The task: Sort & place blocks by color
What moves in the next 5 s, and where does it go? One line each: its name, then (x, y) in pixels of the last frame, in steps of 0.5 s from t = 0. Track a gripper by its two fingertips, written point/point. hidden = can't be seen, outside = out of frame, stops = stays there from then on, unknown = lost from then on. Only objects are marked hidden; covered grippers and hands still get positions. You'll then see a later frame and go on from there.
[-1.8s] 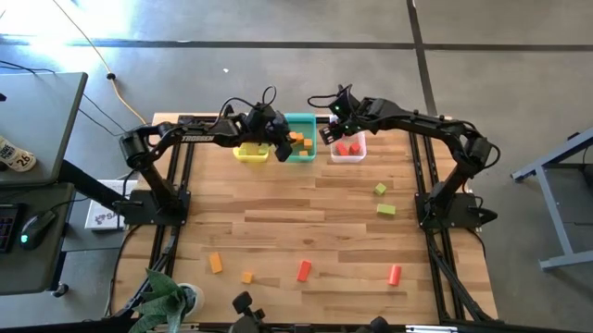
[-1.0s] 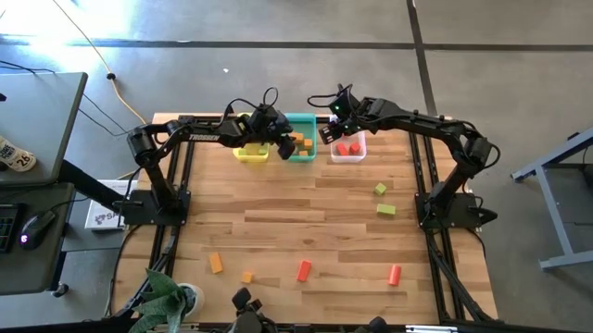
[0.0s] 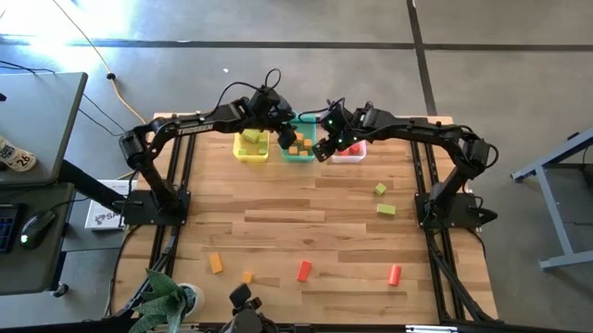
red arch block: (304, 270) (304, 270) (304, 270) (304, 270) (304, 270) (304, 270) (304, 270) (303, 270) (299, 253) (292, 225) (287, 203)
robot's left gripper: (291, 120)/(296, 127) (277, 125)/(281, 132) (263, 145)/(267, 153) (253, 166)/(257, 174) (253, 187)/(258, 194) (251, 202)/(257, 210) (250, 206)/(257, 213) (251, 204)/(257, 211) (252, 201)/(258, 208) (253, 184)/(259, 193) (254, 169)/(258, 178)
robot's right gripper: (320, 150)/(326, 146) (313, 170)/(319, 165) (310, 194)/(315, 185) (311, 216)/(310, 204) (310, 245)/(302, 233) (311, 261)/(301, 252) (310, 269)/(300, 261) (310, 271)/(300, 263) (306, 267)/(301, 262) (301, 233)/(299, 227) (300, 202)/(301, 196)

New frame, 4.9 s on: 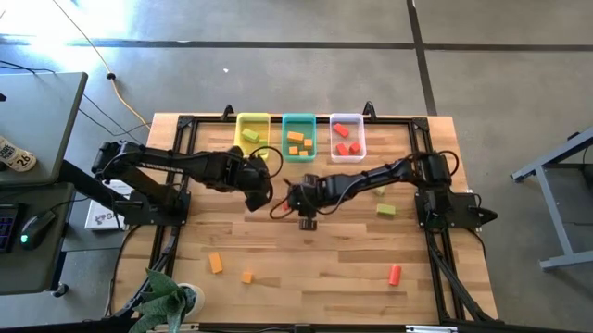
red arch block: (287, 203) hidden hidden hidden (352, 142) stops
robot's left gripper: (254, 172)/(258, 181) (253, 164)/(257, 173) (253, 163)/(257, 173) (253, 162)/(257, 171) (251, 157)/(256, 166) (253, 170)/(257, 179) (254, 190)/(257, 199) (251, 210)/(253, 220) (244, 231)/(244, 245) (247, 253)/(245, 267) (249, 268)/(246, 282)
robot's right gripper: (298, 209)/(299, 203) (310, 168)/(313, 163) (335, 137)/(339, 133) (350, 130)/(355, 126) (346, 135)/(354, 129) (340, 139)/(352, 132) (334, 146)/(345, 138) (331, 153)/(341, 144) (329, 158)/(338, 148) stops

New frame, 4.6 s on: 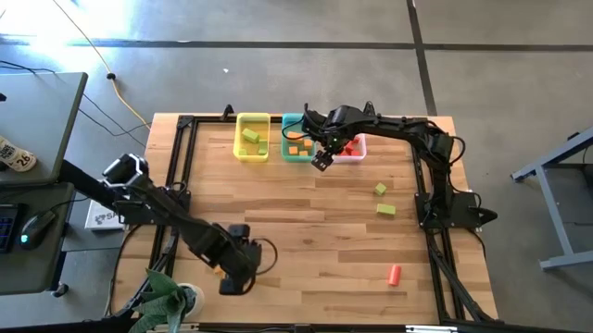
robot's left gripper: (248, 258)/(247, 272) (249, 269)/(247, 283) (249, 270)/(247, 283) (250, 273)/(249, 280) (252, 271)/(251, 277) (269, 241)/(269, 246) (283, 199)/(283, 204) (293, 164)/(293, 168) (293, 138)/(293, 142) (292, 128)/(294, 137) (293, 125)/(295, 135)
robot's right gripper: (326, 160)/(334, 150) (325, 160)/(334, 150) (325, 160)/(333, 150) (325, 160)/(333, 150) (325, 161)/(333, 150) (324, 156)/(332, 145) (327, 139)/(336, 127) (331, 133)/(341, 122) (329, 134)/(340, 126) (333, 150)/(345, 141) (335, 163)/(346, 152)

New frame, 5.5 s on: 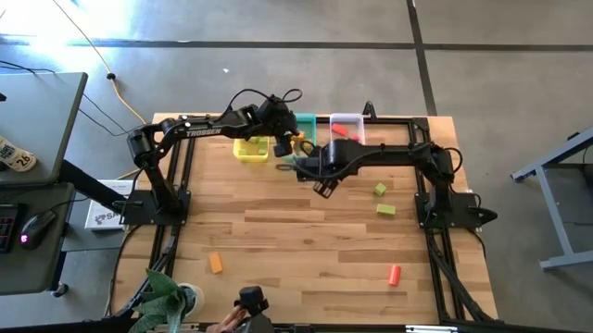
small green cube: (380, 189) hidden hidden hidden hidden hidden hidden hidden (327, 140) (319, 138) (315, 139)
robot's left gripper: (291, 123)/(293, 133) (291, 123)/(293, 133) (291, 124)/(294, 133) (293, 126)/(297, 136) (295, 129)/(299, 139) (297, 132)/(300, 142) (301, 139)/(302, 148) (303, 148)/(302, 156) (308, 152)/(305, 156) (311, 149)/(308, 153) (315, 143)/(311, 146)
robot's right gripper: (333, 173)/(342, 160) (364, 186)/(375, 175) (375, 190)/(388, 182) (375, 191)/(386, 183) (376, 190)/(384, 185) (369, 189)/(374, 187) (350, 170)/(355, 168) (342, 153)/(347, 151) (328, 143)/(332, 141) (316, 137)/(319, 135) (314, 140)/(316, 139)

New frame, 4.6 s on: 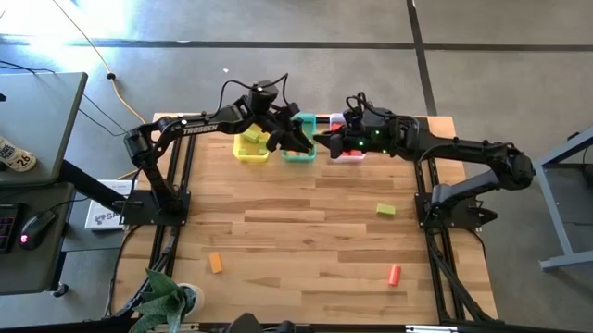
small green cube: (317, 138) (315, 140) (313, 139) (312, 138) (311, 137) (309, 135) (301, 127) (283, 122) hidden hidden hidden
robot's left gripper: (312, 148)/(309, 152) (316, 143)/(311, 146) (318, 143)/(314, 147) (317, 145)/(315, 147) (316, 145)/(313, 147) (314, 141)/(313, 143) (303, 132)/(304, 134) (281, 126)/(284, 129) (253, 118)/(257, 122) (251, 120)/(255, 123) (251, 123)/(255, 127)
robot's right gripper: (315, 137)/(318, 135) (314, 140)/(317, 139) (311, 138)/(313, 137) (310, 141)/(313, 140) (308, 140)/(316, 137) (310, 132)/(318, 129) (312, 130)/(321, 125) (320, 134)/(330, 129) (324, 139)/(334, 133) stops

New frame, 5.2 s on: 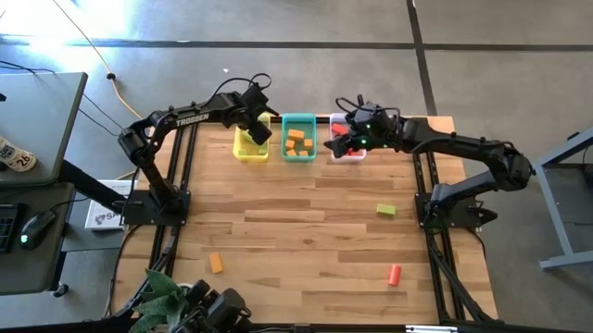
robot's left gripper: (251, 122)/(256, 128) (252, 121)/(258, 128) (270, 113)/(276, 121) (285, 123)/(289, 132) (287, 126)/(291, 135) (288, 129)/(293, 138) (293, 139)/(298, 148) (297, 148)/(301, 157) stops
robot's right gripper: (324, 143)/(335, 139) (335, 173)/(347, 167) (360, 196)/(374, 188) (373, 224)/(387, 218) (381, 242)/(399, 241) (385, 259)/(403, 260) (388, 272)/(406, 271) (386, 278)/(400, 278) (373, 270)/(379, 270) (349, 221)/(354, 221) (332, 165)/(336, 165)

